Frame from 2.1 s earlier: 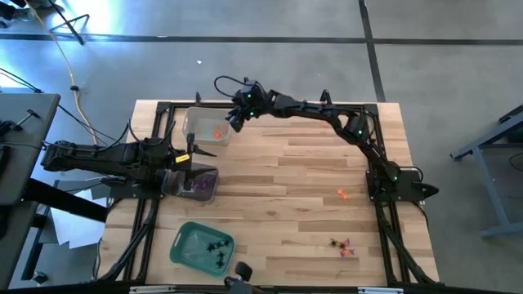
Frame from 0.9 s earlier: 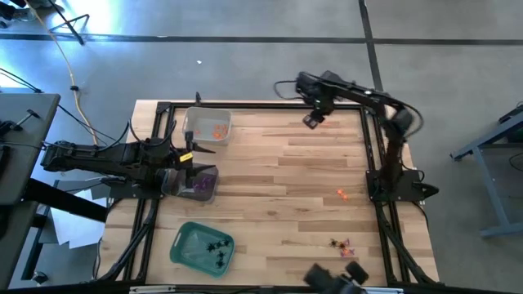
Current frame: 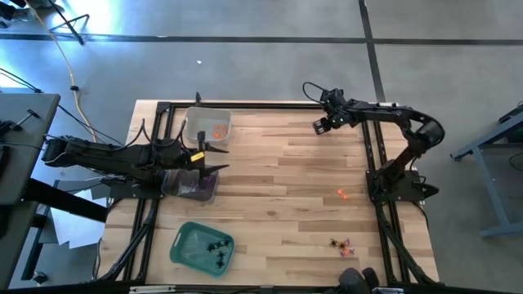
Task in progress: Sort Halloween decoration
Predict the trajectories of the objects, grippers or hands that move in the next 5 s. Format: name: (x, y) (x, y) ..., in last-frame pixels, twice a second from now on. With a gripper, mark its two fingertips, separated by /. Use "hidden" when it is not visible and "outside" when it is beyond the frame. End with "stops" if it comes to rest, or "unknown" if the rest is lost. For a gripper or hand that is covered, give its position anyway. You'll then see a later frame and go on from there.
orange toy spider: hidden hidden hidden hidden hidden hidden (213, 123) (215, 125) (201, 131) stops
robot's left gripper: (229, 153)/(229, 164) (229, 154)/(229, 166) (229, 154)/(229, 165) (227, 155)/(227, 166) (227, 155)/(227, 166) (224, 160)/(223, 171) (222, 163)/(220, 174) stops
robot's right gripper: (323, 125)/(328, 123) (321, 129)/(326, 127) (324, 128)/(324, 128) (315, 118)/(315, 118) (277, 118)/(277, 118) (240, 120)/(240, 120) (215, 125)/(215, 125) (218, 128)/(218, 128) (219, 129)/(219, 129) (216, 131)/(218, 128) (217, 126)/(220, 121)

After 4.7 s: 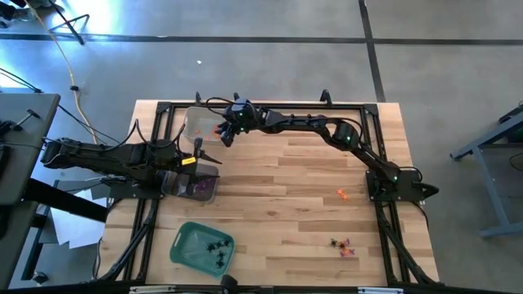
robot's left gripper: (222, 165)/(220, 176) (221, 166)/(219, 177) (221, 163)/(219, 175) (221, 157)/(220, 169) (228, 153)/(228, 164) (234, 152)/(234, 164) (235, 152)/(235, 164) (235, 153)/(235, 165) (235, 155)/(235, 166) stops
robot's right gripper: (215, 132)/(218, 127) (226, 120)/(229, 114) (283, 133)/(285, 127) (314, 136)/(316, 133) (329, 169)/(333, 168) (335, 187)/(338, 186) (337, 192)/(341, 191) (338, 192)/(342, 191) (340, 189)/(340, 189) (327, 184)/(327, 184) (323, 183)/(323, 183)

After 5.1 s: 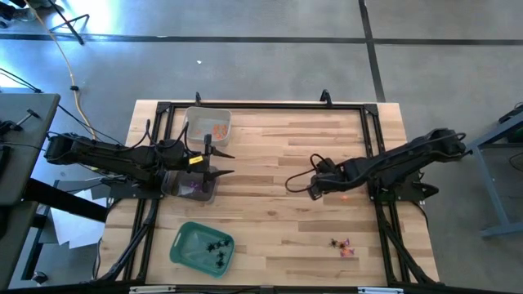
orange toy spider: hidden hidden hidden hidden hidden hidden hidden (216, 122) (215, 127) (215, 133) (215, 133)
robot's left gripper: (235, 159)/(235, 170) (235, 159)/(235, 171) (235, 160)/(234, 171) (235, 160)/(234, 171) (232, 160)/(231, 172) (226, 161)/(224, 172) (222, 162)/(221, 173) (222, 162)/(220, 174) (222, 162)/(220, 174) (220, 163)/(219, 174) (217, 165)/(215, 176)
robot's right gripper: (322, 185)/(322, 185) (318, 190)/(323, 187) (319, 191)/(326, 187) (322, 190)/(325, 189) (313, 182)/(313, 182) (283, 140)/(283, 140) (240, 123)/(240, 123) (215, 120)/(215, 120) (216, 124)/(216, 122) (217, 126)/(219, 122) (244, 137)/(246, 132)

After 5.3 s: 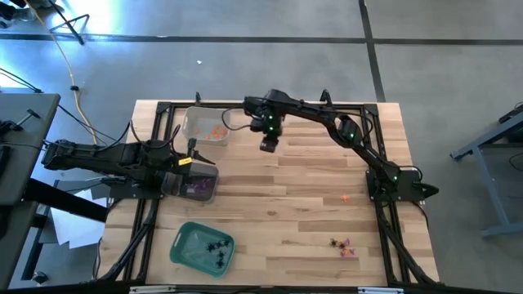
robot's left gripper: (215, 165)/(213, 176) (215, 162)/(213, 173) (215, 161)/(213, 172) (220, 154)/(219, 165) (228, 154)/(228, 165) (230, 155)/(230, 167) (230, 156)/(230, 167) (230, 157)/(230, 168) (230, 161)/(229, 172) (226, 160)/(225, 171) (223, 160)/(221, 172)
robot's right gripper: (273, 148)/(274, 143) (273, 152)/(274, 148) (303, 163)/(305, 159) (315, 188)/(319, 184) (338, 200)/(344, 197) (343, 199)/(349, 197) (343, 199)/(344, 199) (312, 179)/(312, 179) (279, 153)/(279, 153) (244, 131)/(244, 131) (214, 124)/(214, 124)

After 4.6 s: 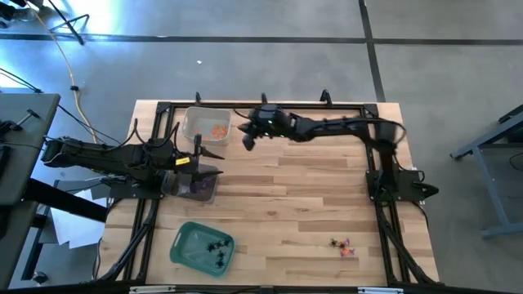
robot's left gripper: (225, 160)/(223, 171) (223, 161)/(221, 172) (222, 161)/(220, 172) (221, 161)/(220, 173) (220, 162)/(218, 173) (220, 156)/(219, 168) (229, 154)/(228, 165) (247, 156)/(247, 168) (263, 167)/(261, 179) (266, 170)/(264, 182) (266, 173)/(263, 184)
robot's right gripper: (238, 127)/(238, 127) (212, 124)/(212, 124) (213, 124)/(214, 123) (217, 127)/(220, 121) (253, 148)/(255, 144) (274, 161)/(275, 157) (293, 183)/(296, 181) (315, 227)/(319, 225) (333, 241)/(337, 240) (335, 242)/(339, 241) (330, 244)/(334, 243)

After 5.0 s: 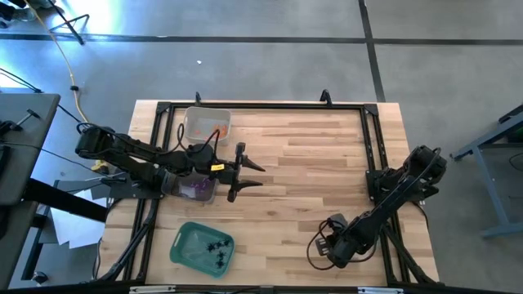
black toy spider: hidden hidden hidden hidden hidden hidden hidden (259, 220) (232, 239) (222, 243) (218, 246)
robot's left gripper: (266, 173)/(263, 184) (266, 171)/(264, 182) (266, 172)/(263, 184) (265, 175)/(263, 187) (265, 176)/(262, 188) (265, 177)/(262, 188) (258, 185)/(253, 196) (243, 205)/(236, 214) (237, 215)/(228, 224) (233, 221)/(224, 229) (232, 222)/(223, 230)
robot's right gripper: (330, 244)/(334, 243) (329, 243)/(334, 242) (324, 245)/(332, 242) (322, 245)/(328, 241) (325, 243)/(325, 243) (328, 237)/(328, 237) (295, 224)/(295, 224) (258, 220)/(258, 220) (234, 241)/(234, 241) (227, 243)/(227, 242) (227, 248)/(227, 242)

